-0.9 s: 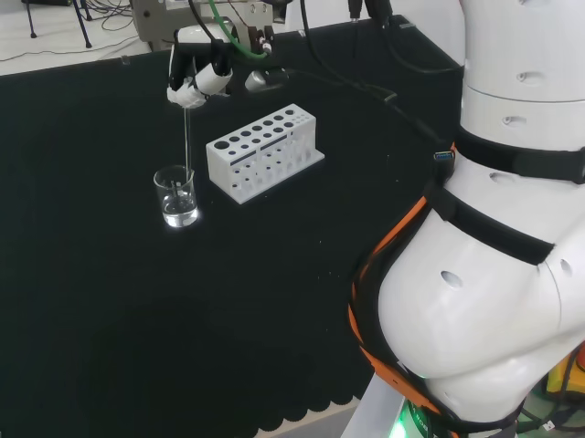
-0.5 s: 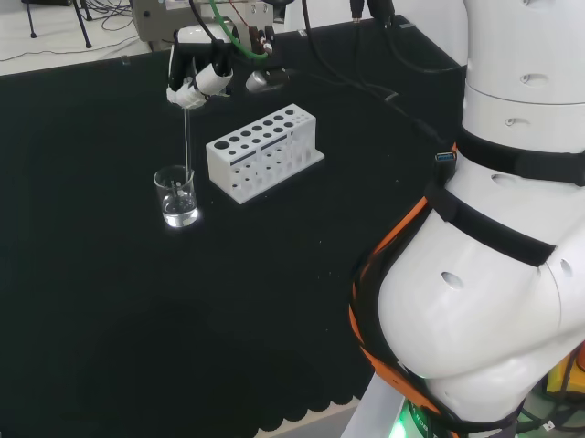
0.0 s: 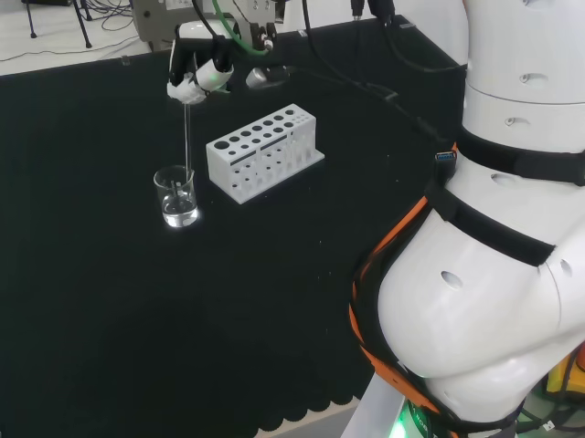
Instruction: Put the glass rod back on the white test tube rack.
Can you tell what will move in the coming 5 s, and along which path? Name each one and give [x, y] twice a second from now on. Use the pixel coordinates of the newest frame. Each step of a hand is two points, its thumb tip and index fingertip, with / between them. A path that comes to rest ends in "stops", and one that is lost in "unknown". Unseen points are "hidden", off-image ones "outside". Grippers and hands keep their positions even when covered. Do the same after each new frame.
clear glass rod: [187, 136] [187, 115] [190, 97] [193, 87] [204, 82] [212, 80] [216, 80] [222, 81] [228, 78] [228, 91] [227, 106]
black and white robot hand: [188, 96]/[178, 92] [188, 72]/[178, 68] [191, 54]/[181, 50] [195, 44]/[186, 39] [206, 39]/[196, 34] [214, 38]/[205, 33] [219, 38]/[210, 33] [226, 39]/[217, 34] [231, 37]/[222, 32] [231, 49]/[222, 44] [230, 65]/[221, 61]

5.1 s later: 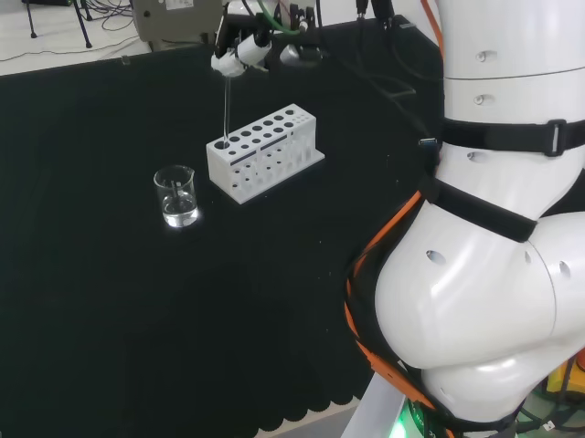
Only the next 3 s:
clear glass rod: [227, 109] [225, 115] [224, 121] [223, 126] stops
black and white robot hand: [229, 68]/[220, 64] [228, 75]/[219, 70] [227, 81]/[218, 76] [226, 87]/[216, 80] [226, 87]/[212, 77] [226, 87]/[208, 73] [226, 87]/[206, 70]

